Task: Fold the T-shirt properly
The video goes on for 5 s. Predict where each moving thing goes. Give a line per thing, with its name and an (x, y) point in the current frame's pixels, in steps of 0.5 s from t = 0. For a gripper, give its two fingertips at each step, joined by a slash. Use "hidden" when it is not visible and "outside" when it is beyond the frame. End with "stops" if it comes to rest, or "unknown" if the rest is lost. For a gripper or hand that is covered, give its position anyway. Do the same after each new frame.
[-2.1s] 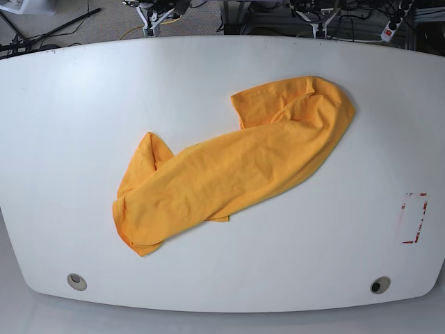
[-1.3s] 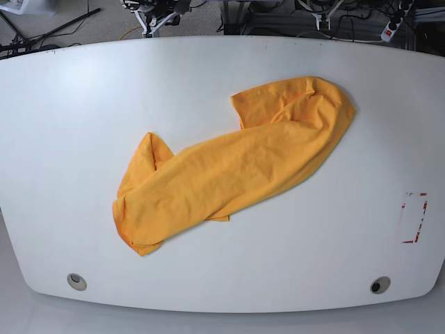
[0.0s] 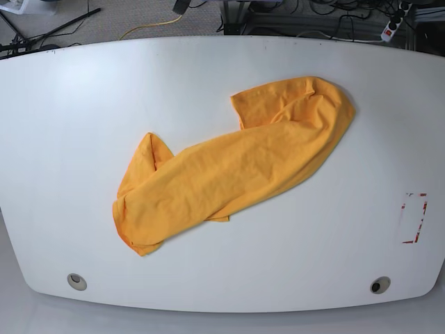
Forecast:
robot's left gripper: outside (380, 15)/(354, 14) (371, 35)/(337, 35) (333, 58)/(290, 47) (328, 79)/(286, 67) (330, 81)/(288, 68) (330, 80)/(288, 67) (330, 81)/(288, 67) (330, 81)/(288, 67) (331, 78)/(290, 66) (380, 100)/(344, 105)
robot's right gripper: outside (141, 21)/(135, 22) (138, 80)/(128, 81) (135, 133)/(114, 135) (133, 161)/(114, 161) (119, 189)/(103, 186) (118, 207)/(102, 203) (124, 221)/(110, 215) (119, 211)/(114, 208) (112, 210)/(112, 210) (115, 201)/(115, 201)

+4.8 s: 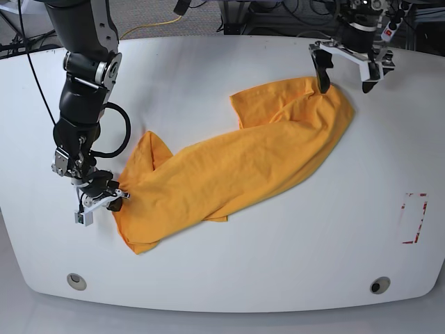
orange T-shirt: (232, 162) (232, 161) (232, 161) (234, 161) (239, 166) (242, 194) (244, 234) (248, 238) (234, 194) (224, 158) (225, 144)
robot's left gripper: (366, 92)/(328, 92) (375, 117)/(342, 122) (365, 106)/(337, 116) (332, 110)/(329, 110) (355, 133)/(354, 133) (373, 171)/(372, 171) (413, 245)/(412, 244) (410, 240)/(409, 239) (385, 155)/(384, 155) (377, 112)/(376, 112) (383, 85)/(383, 84)
robot's right gripper: (116, 207)/(115, 206) (116, 202)/(116, 201) (115, 201)/(115, 201) (115, 201)/(115, 201) (103, 227)/(102, 227) (85, 279)/(85, 279) outside outside (68, 239)/(68, 239) (70, 171)/(70, 171) (74, 127)/(73, 127)

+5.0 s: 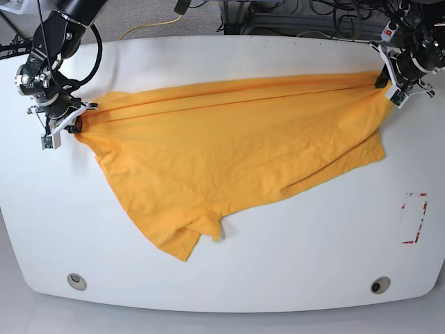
orange T-shirt: (224, 145) (236, 135) (244, 134) (250, 145) (247, 142) stops
robot's left gripper: (382, 86)/(382, 85) (388, 74)/(387, 73) (407, 82)/(389, 71) (440, 97)/(421, 90) (438, 95)/(419, 90) (438, 108)/(419, 103) (432, 111)/(413, 105) (433, 111)/(413, 105) (436, 115)/(416, 110) (444, 127)/(417, 125) (420, 132)/(396, 134)
robot's right gripper: (73, 129)/(72, 129) (92, 102)/(88, 102) (96, 127)/(65, 124) (100, 146)/(67, 149) (106, 131)/(72, 134) (116, 155)/(82, 156) (140, 204)/(111, 206) (145, 203)/(120, 203) (153, 200)/(138, 200) (150, 197)/(150, 197) (150, 197)/(149, 197)

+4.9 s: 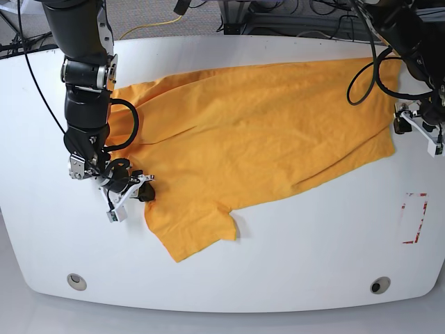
orange T-shirt: (247, 141) (247, 141) (247, 141) (247, 141) (247, 141) (247, 141) (245, 141) (248, 156) (259, 224) (269, 291) (275, 283)
robot's left gripper: (424, 131)/(400, 132) (408, 141)/(386, 145) (389, 148)/(372, 150) (386, 144)/(370, 146) (387, 140)/(371, 142) (381, 139)/(379, 139) (381, 142)/(380, 142) (395, 193)/(394, 193) (440, 259)/(439, 259) outside outside
robot's right gripper: (150, 197)/(149, 197) (151, 197)/(150, 197) (151, 197)/(150, 197) (151, 197)/(150, 197) (151, 197)/(150, 197) (151, 197)/(150, 197) (148, 207)/(147, 207) (137, 243)/(136, 243) (106, 323)/(105, 323) outside outside

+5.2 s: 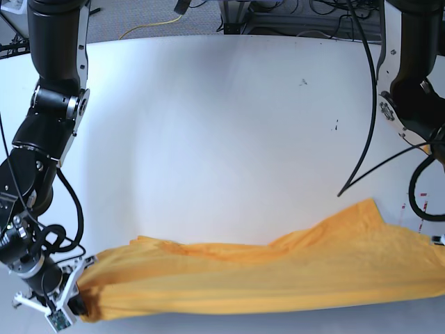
orange T-shirt: (278, 271) (241, 216) (236, 185) (242, 159) (245, 148) (245, 138) (245, 132) stops
robot's left gripper: outside (427, 199)/(426, 198) (414, 123)/(413, 122) (414, 76)/(414, 75) (413, 65)/(412, 65) (416, 55)/(416, 54) (406, 46)/(406, 46) (421, 72)/(404, 65) (439, 112)/(421, 109) (443, 120)/(426, 121) (444, 121)/(428, 121)
robot's right gripper: (80, 309)/(79, 309) (91, 218)/(90, 218) (104, 150)/(103, 150) (107, 110)/(106, 110) (112, 91)/(111, 91) (114, 70)/(113, 71) (114, 68)/(111, 69) (130, 70)/(98, 78) (119, 116)/(88, 122) (104, 173)/(79, 171) (123, 212)/(99, 209)

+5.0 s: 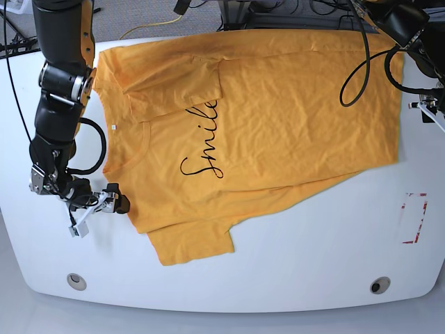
orange T-shirt: (245, 131) (245, 131) (245, 131) (245, 131) (245, 131) (244, 131) (244, 133) (244, 138) (245, 142) stops
robot's left gripper: (444, 121)/(428, 121) (444, 120)/(428, 120) outside/(426, 126) (432, 146)/(404, 150) (401, 152)/(374, 154) (386, 166)/(376, 166) (383, 181)/(382, 181) (399, 195)/(399, 195) (389, 135)/(389, 135) (411, 140)/(387, 136) (413, 146)/(390, 150)
robot's right gripper: (123, 212)/(99, 209) (136, 211)/(114, 206) (157, 212)/(141, 210) (151, 209)/(151, 209) (151, 208)/(150, 208) (151, 208)/(150, 208) (146, 221)/(145, 221) (140, 236)/(140, 236) (143, 210)/(142, 211) (143, 202)/(142, 203) (144, 202)/(143, 202)

